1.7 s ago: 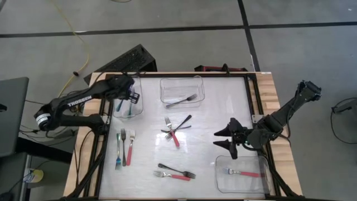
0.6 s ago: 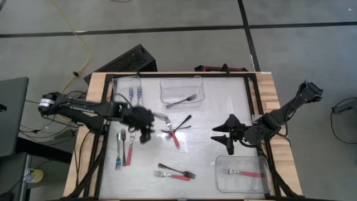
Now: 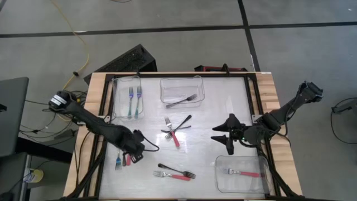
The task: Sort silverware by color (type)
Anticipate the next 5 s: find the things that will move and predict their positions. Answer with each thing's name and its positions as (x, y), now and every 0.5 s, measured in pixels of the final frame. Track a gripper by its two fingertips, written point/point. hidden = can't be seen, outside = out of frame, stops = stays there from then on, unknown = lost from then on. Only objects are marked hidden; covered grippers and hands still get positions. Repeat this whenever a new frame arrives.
red-handled fork: (130, 149) (130, 149) (131, 150) (144, 150) (169, 147) (181, 146) (185, 139) (182, 134) (181, 130) (181, 127) (183, 130)
robot's left gripper: (134, 145)/(137, 148) (128, 144)/(133, 148) (130, 147)/(135, 150) (145, 147)/(145, 148) (176, 144)/(176, 145) (190, 146)/(190, 147) (191, 136)/(191, 137) (188, 131)/(189, 132) (186, 126)/(187, 127) (185, 124)/(186, 125) (186, 128)/(186, 130)
robot's right gripper: (211, 137)/(212, 129) (211, 137)/(212, 129) (211, 137)/(212, 129) (211, 137)/(212, 129) (210, 137)/(211, 129) (202, 150)/(203, 142) (199, 145)/(201, 138) (196, 128)/(200, 123) (195, 120)/(198, 116) (196, 116)/(197, 115) (197, 118)/(197, 118)

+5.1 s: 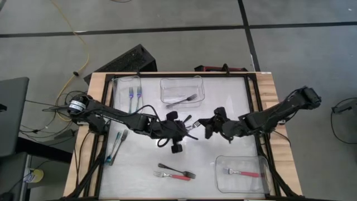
red-handled fork: (184, 131) (221, 166) (240, 179) (238, 177) stops
robot's left gripper: (186, 131)/(187, 134) (185, 131)/(187, 139) (187, 129)/(189, 137) (185, 130)/(187, 138) (185, 128)/(188, 135) (185, 129)/(187, 137) (183, 135)/(183, 144) (173, 139)/(170, 147) (180, 139)/(175, 145) (180, 138)/(175, 143) (178, 140)/(178, 141)
robot's right gripper: (199, 120)/(199, 120) (231, 148)/(231, 147) (246, 159)/(246, 159) (248, 159)/(249, 159) (246, 161)/(247, 160) (255, 167)/(258, 166) (242, 166)/(244, 165) (214, 159)/(215, 156) (209, 158)/(210, 155) stops

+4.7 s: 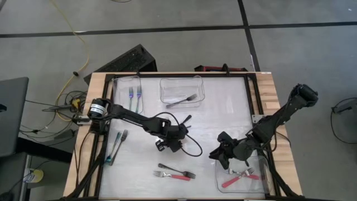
red-handled fork: hidden hidden hidden (183, 147) (183, 146) (183, 147) (186, 148) (208, 145) (208, 144) (207, 144) (207, 141)
robot's left gripper: (178, 139)/(176, 142) (184, 139)/(184, 139) (187, 149)/(187, 149) (189, 158)/(188, 158) (189, 157)/(189, 157) (189, 156)/(188, 157) (188, 151)/(185, 153) (181, 134)/(182, 143) (198, 148)/(197, 153) (204, 154)/(203, 157) (203, 154)/(203, 156)
robot's right gripper: (209, 157)/(210, 154) (208, 155)/(209, 153) (205, 133)/(206, 131) (191, 121)/(191, 115) (183, 130)/(182, 121) (181, 129)/(180, 126) (187, 124)/(187, 124) (215, 125)/(215, 125) (217, 131)/(218, 131) (214, 129)/(214, 129) (212, 125)/(212, 125)

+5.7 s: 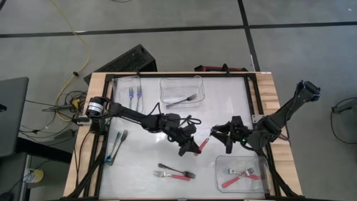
red-handled fork: (205, 141) (196, 141) (194, 147) (215, 161) (237, 168) (240, 169) (237, 172) (237, 177) (237, 184) stops
robot's left gripper: (202, 151)/(202, 151) (192, 144)/(192, 144) (176, 153)/(176, 153) (202, 165)/(203, 166) (226, 173)/(227, 173) (225, 174)/(226, 174) (225, 172)/(226, 175) (222, 168)/(222, 171) (187, 149)/(187, 155) (160, 138)/(158, 144) (150, 147)/(150, 151)
robot's right gripper: (211, 134)/(213, 129) (222, 139)/(222, 132) (224, 124)/(225, 118) (222, 120)/(224, 114) (224, 116)/(226, 109) (225, 113)/(227, 107) (224, 112)/(227, 106) (225, 117)/(226, 111) (223, 118)/(224, 111) (204, 126)/(207, 119) (186, 131)/(190, 125)

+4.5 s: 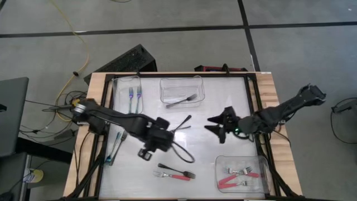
black fork: (177, 171) (177, 171) (177, 171) (177, 171) (177, 171) (177, 172) (178, 164) (182, 142) (183, 131) (181, 138) (181, 142)
robot's left gripper: (160, 138)/(158, 144) (150, 147)/(150, 151) (170, 153)/(169, 159) (182, 165)/(179, 170) (178, 168)/(176, 173) (173, 168)/(171, 171) (175, 164)/(175, 165) (185, 136)/(185, 136) (180, 120)/(180, 120) (179, 140)/(179, 140) (181, 146)/(181, 146)
robot's right gripper: (204, 126)/(207, 119) (186, 131)/(190, 125) (182, 140)/(184, 132) (217, 142)/(217, 133) (218, 143)/(219, 133) (211, 146)/(214, 137) (212, 146)/(215, 138) (210, 147)/(213, 138) (204, 139)/(207, 130) (193, 129)/(191, 117) (195, 132)/(190, 119)

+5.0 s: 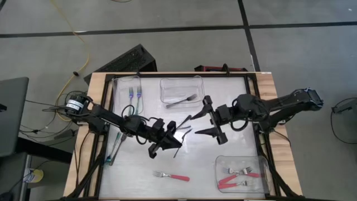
black fork: (181, 142) (182, 143) (188, 136) (192, 109) (181, 88) (179, 94) stops
robot's left gripper: (181, 146)/(181, 146) (181, 146)/(181, 146) (181, 145)/(180, 146) (164, 127)/(164, 131) (154, 132)/(155, 136) (155, 136)/(156, 140) (153, 144)/(152, 148) (135, 138)/(136, 141) (136, 135)/(137, 138) (140, 138)/(143, 145) (164, 136)/(168, 142)
robot's right gripper: (195, 132)/(190, 119) (187, 140)/(182, 128) (186, 133)/(186, 132) (197, 87)/(197, 86) (185, 75)/(185, 75) (183, 84)/(187, 83) (194, 84)/(201, 82) (196, 131)/(200, 124) (196, 153)/(200, 146) (195, 156)/(199, 148) (203, 155)/(206, 146)

